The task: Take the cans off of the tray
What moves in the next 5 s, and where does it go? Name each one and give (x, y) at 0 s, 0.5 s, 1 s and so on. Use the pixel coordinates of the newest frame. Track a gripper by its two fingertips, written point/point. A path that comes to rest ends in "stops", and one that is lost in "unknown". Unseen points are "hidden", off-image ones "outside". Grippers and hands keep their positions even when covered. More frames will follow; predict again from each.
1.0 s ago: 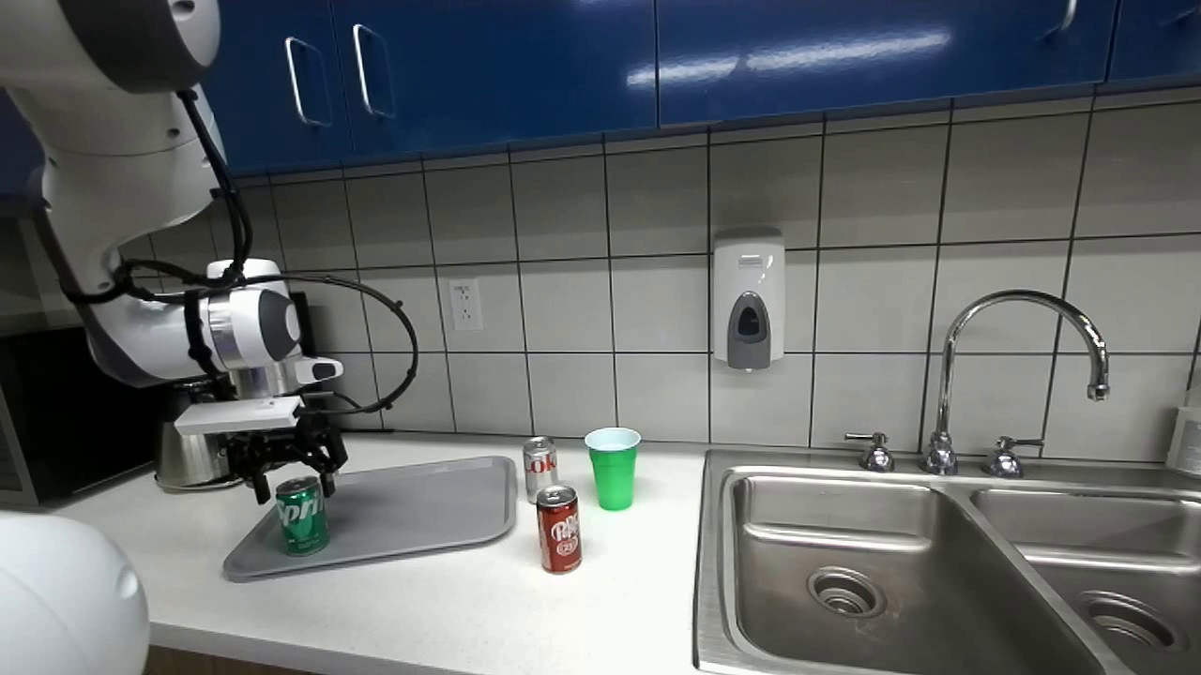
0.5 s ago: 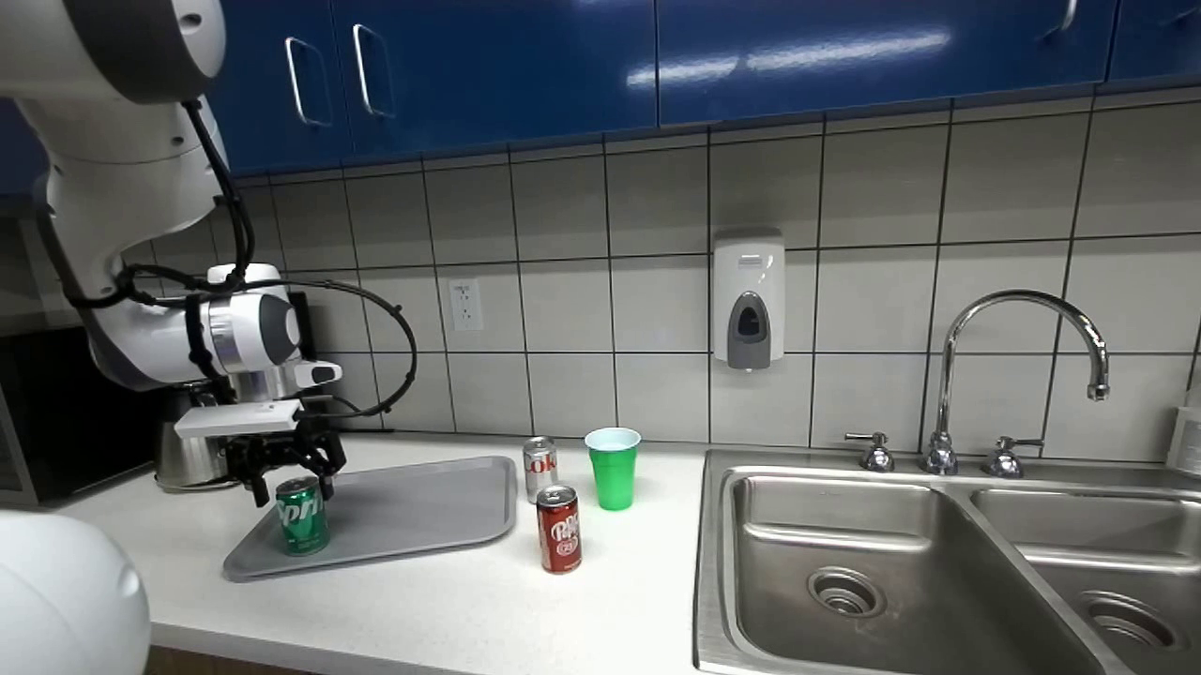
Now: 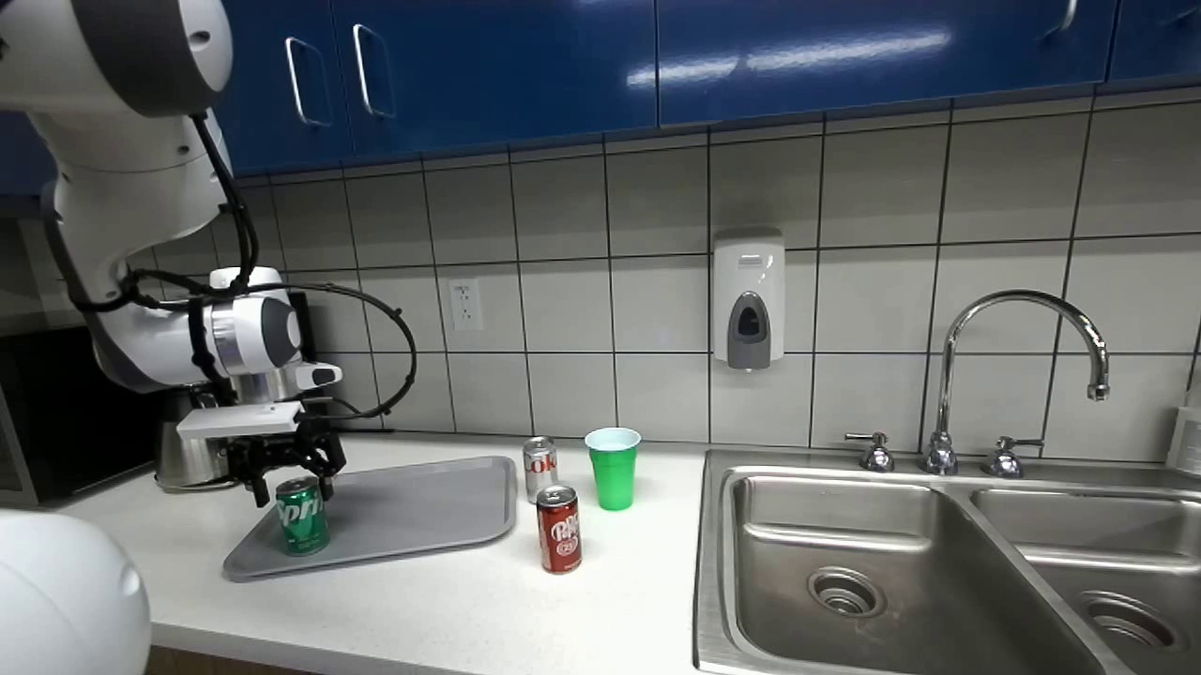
green Sprite can: (302, 516) (301, 516) (301, 508) (307, 504) (317, 507) (327, 510) (339, 519) (352, 531) (364, 542) (370, 551) (370, 560)
gripper: (328, 496)/(267, 503) (320, 502)/(280, 507) (320, 498)/(280, 503) (326, 484)/(287, 488) (335, 484)/(296, 488) (345, 491)/(307, 493) (356, 504)/(319, 506) (370, 516)/(333, 516) (384, 528)/(347, 527) (388, 537)/(352, 533) (386, 546)/(351, 541)

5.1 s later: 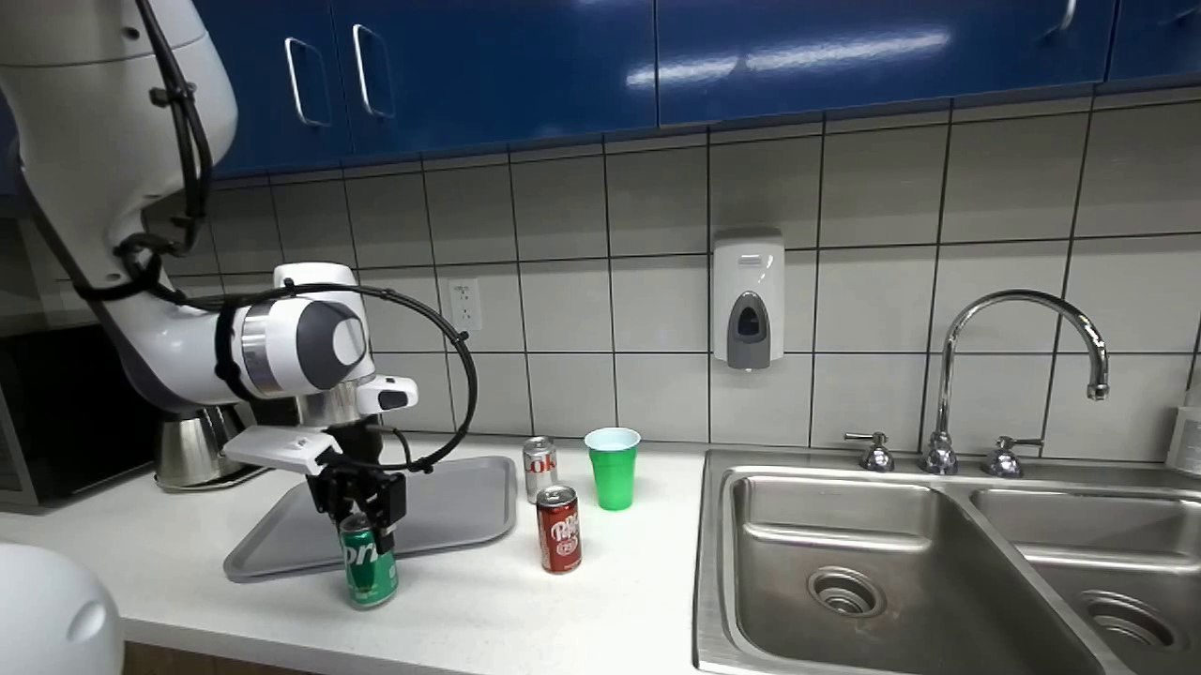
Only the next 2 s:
gripper: (386, 547)/(351, 542) (397, 534)/(345, 524) (398, 502)/(346, 492) (396, 472)/(343, 464) (393, 459)/(342, 450)

